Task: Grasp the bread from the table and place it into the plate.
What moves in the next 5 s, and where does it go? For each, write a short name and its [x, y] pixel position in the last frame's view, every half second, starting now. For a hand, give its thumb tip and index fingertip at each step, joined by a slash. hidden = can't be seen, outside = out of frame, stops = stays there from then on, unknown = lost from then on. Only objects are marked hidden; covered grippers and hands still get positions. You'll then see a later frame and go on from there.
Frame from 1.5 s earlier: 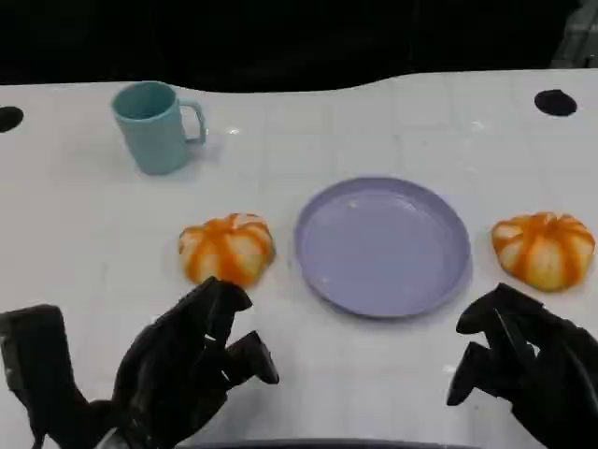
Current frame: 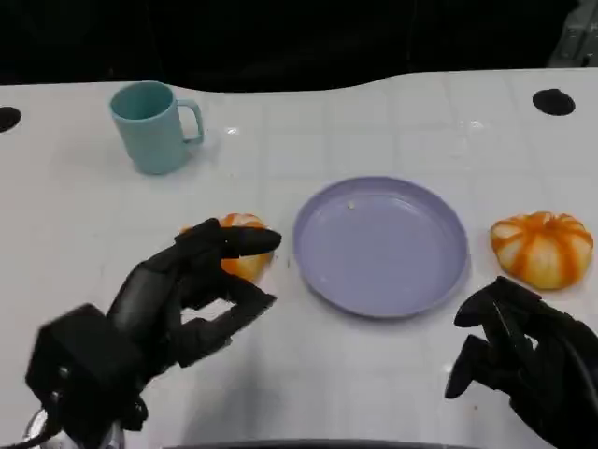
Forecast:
orange striped bread: [227, 250] [227, 250] [227, 250] [227, 250] [227, 250] [229, 252] [233, 229] [280, 166] [361, 167] [396, 195] [392, 223]
left robot hand: [273, 299]/[278, 239] [239, 301]/[267, 209] [225, 297]/[259, 196] [225, 285]/[252, 210] [230, 273]/[248, 220] [232, 274]/[248, 224] [236, 254]/[249, 203] [289, 195]/[291, 143] [363, 197]/[371, 147] [393, 220]/[411, 165] [389, 240]/[412, 190]

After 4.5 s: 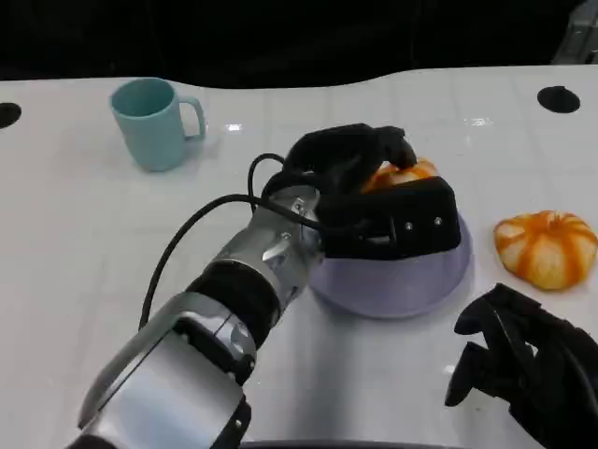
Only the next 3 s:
orange striped bread: [396, 195] [392, 223] hidden [368, 248] stops
left robot hand: [393, 220]/[411, 165] [389, 240]/[412, 190] [390, 233]/[406, 161] [400, 189]/[405, 118] [353, 188]/[356, 125] [304, 274]/[284, 202] [288, 351]/[256, 280]

